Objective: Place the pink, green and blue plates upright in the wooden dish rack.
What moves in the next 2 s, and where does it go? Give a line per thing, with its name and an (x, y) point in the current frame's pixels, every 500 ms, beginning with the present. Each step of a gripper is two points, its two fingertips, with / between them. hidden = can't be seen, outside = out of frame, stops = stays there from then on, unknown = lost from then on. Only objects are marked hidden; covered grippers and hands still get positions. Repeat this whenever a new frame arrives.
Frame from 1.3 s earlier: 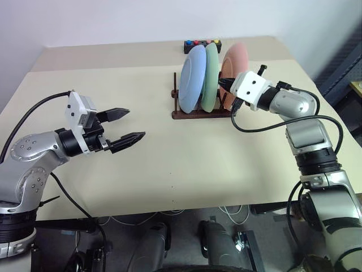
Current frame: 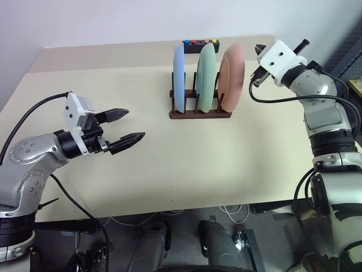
right gripper: (255, 48)/(256, 45) (250, 50)/(251, 46) (244, 52)/(245, 49) (246, 50)/(249, 45) (245, 43)/(260, 32)

